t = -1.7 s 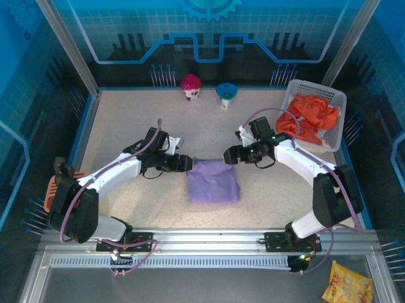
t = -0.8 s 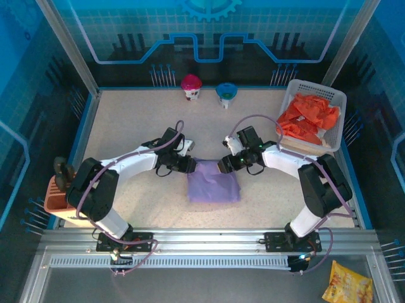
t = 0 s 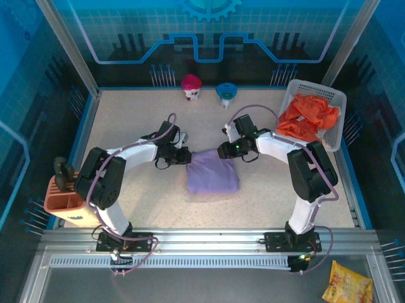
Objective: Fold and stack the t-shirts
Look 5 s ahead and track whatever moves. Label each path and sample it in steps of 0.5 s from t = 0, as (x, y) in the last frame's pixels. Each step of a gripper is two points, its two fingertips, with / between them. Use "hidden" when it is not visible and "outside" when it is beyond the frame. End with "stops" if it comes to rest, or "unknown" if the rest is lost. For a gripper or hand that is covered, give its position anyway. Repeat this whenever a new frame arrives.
robot's left gripper: (180, 156)/(182, 156) (176, 141)/(186, 138) (191, 151)/(196, 146) (187, 145)/(190, 141) (184, 135)/(190, 128) (193, 171)/(199, 164) (189, 180)/(194, 174) (175, 171)/(181, 166) (183, 145)/(191, 138) (188, 144)/(193, 137) (178, 135)/(185, 127)
robot's right gripper: (221, 152)/(227, 151) (218, 141)/(234, 142) (204, 144)/(215, 154) (203, 138)/(209, 149) (206, 133)/(214, 144) (211, 159)/(219, 169) (211, 168)/(216, 176) (212, 165)/(220, 174) (211, 144)/(221, 153) (214, 136)/(221, 147) (214, 130)/(220, 141)

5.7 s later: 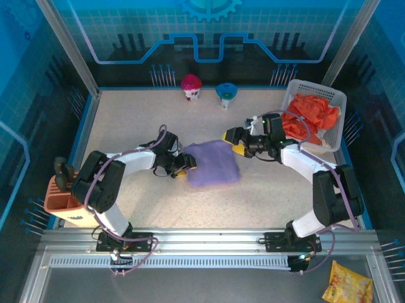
folded purple t-shirt: (211, 163) (211, 162) (198, 155) (172, 144) (158, 139) (155, 138) (151, 140) (130, 145) (125, 143) (121, 142) (117, 141)
robot's left gripper: (178, 169)/(188, 163) (185, 162)/(190, 159) (175, 152)/(176, 152) (133, 141)/(133, 141) (113, 127)/(128, 126) (143, 123)/(155, 117) (146, 140)/(156, 134) (121, 147)/(130, 140) (108, 142)/(119, 136) (106, 138)/(118, 133) (120, 128)/(138, 122)
robot's right gripper: (224, 136)/(234, 147) (230, 139)/(240, 151) (234, 140)/(243, 152) (233, 141)/(241, 152) (232, 141)/(240, 152) (232, 142)/(239, 153) (232, 143)/(239, 154) (232, 143)/(239, 154) (232, 145)/(239, 156) (232, 145)/(240, 156) (235, 143)/(248, 152)

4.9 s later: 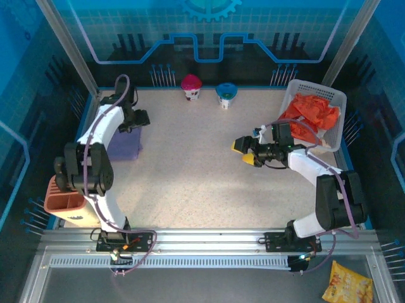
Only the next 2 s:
robot's left gripper: (117, 127)/(133, 122) (126, 149)/(148, 145) (127, 144)/(149, 141) (119, 145)/(141, 140) (119, 145)/(140, 139)
robot's right gripper: (233, 146)/(244, 156) (256, 139)/(277, 143) (263, 150)/(284, 149) (266, 142)/(288, 142) (267, 142)/(289, 142)

